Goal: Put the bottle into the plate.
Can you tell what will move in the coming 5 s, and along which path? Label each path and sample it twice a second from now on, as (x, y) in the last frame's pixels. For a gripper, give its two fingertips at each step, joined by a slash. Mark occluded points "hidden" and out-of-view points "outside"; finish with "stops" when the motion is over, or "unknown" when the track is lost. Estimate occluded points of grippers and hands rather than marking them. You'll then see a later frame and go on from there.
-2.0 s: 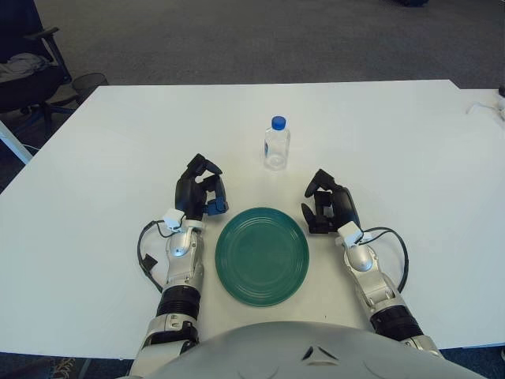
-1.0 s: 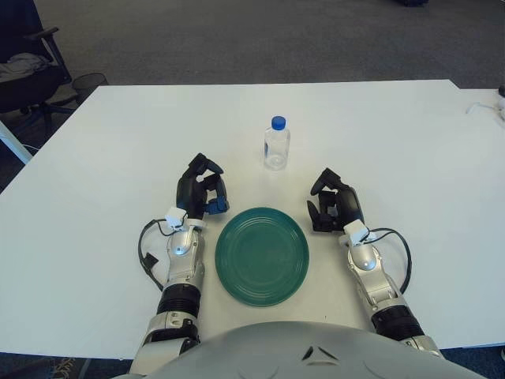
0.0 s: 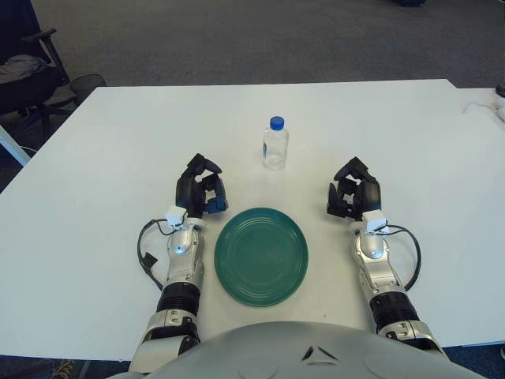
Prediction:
right gripper: (331, 183)/(335, 179) (330, 183)/(333, 180) (327, 180)/(330, 178) (323, 175)/(326, 172) (319, 169)/(323, 166) (310, 162)/(315, 157) (297, 155)/(305, 145) (284, 148)/(294, 133) (282, 154)/(293, 132) (281, 161)/(292, 131) (279, 165)/(291, 129)

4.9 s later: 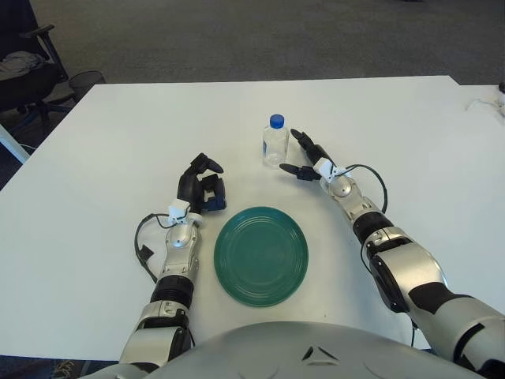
right gripper: (279, 166)/(290, 130) (277, 164)/(291, 128) (274, 162)/(292, 126) (269, 157)/(290, 124) (264, 154)/(285, 124) (261, 154)/(280, 125) (258, 155)/(277, 126) (255, 156)/(274, 128) (264, 149)/(281, 131) (274, 144)/(290, 133) (277, 144)/(292, 133)

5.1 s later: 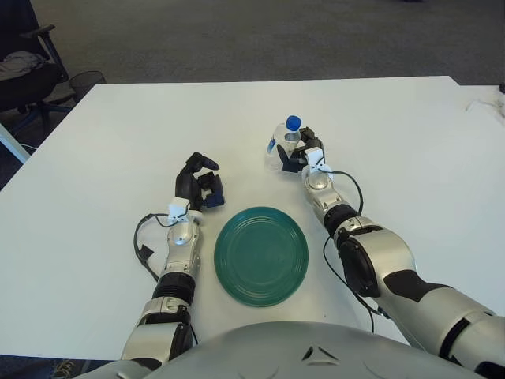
clear plastic bottle with blue cap: (282, 144) (283, 143) (287, 124) (280, 140) (272, 167) (267, 190) (265, 198) (263, 206) (265, 209) (267, 211) (267, 216)
right gripper: (278, 144)/(292, 133) (279, 144)/(294, 132) (284, 131)/(297, 117) (278, 151)/(279, 124) (272, 184)/(263, 148) (269, 210)/(255, 171) (268, 217)/(254, 178) (268, 224)/(254, 186) (269, 226)/(255, 188) (272, 228)/(257, 190) (274, 234)/(257, 197)

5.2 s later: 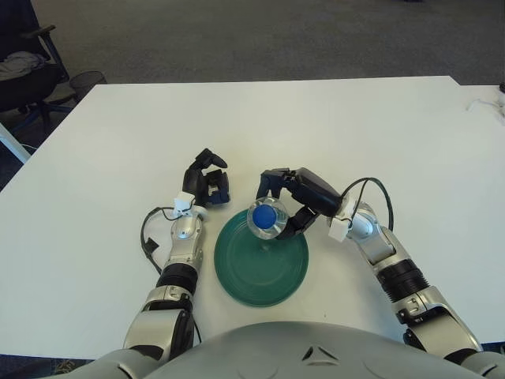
clear plastic bottle with blue cap: (267, 218) (270, 217) (271, 221) (273, 229) (274, 237) (273, 241) (273, 247) (275, 248) (269, 255) (254, 268) (252, 270)
right gripper: (275, 236)/(257, 199) (279, 233)/(259, 198) (283, 233)/(259, 204) (287, 235)/(259, 214) (291, 237)/(259, 223) (291, 240)/(258, 227) (290, 245)/(257, 232) (293, 257)/(254, 235) (293, 261)/(247, 227) (290, 258)/(236, 213) (291, 244)/(240, 195)

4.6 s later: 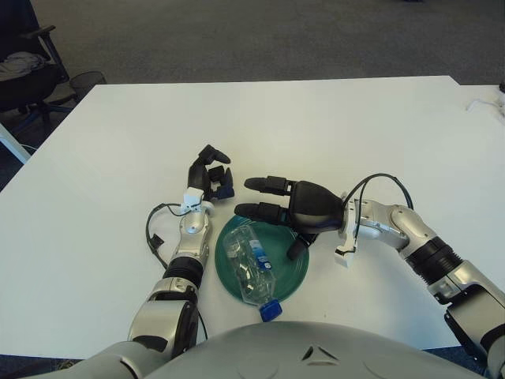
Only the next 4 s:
right gripper: (290, 257)/(234, 210) (291, 241)/(241, 191) (291, 221)/(250, 168) (289, 190)/(267, 140) (302, 180)/(282, 156) (306, 186)/(285, 179) (304, 187)/(289, 185) (311, 176)/(304, 173) (318, 165)/(318, 160)

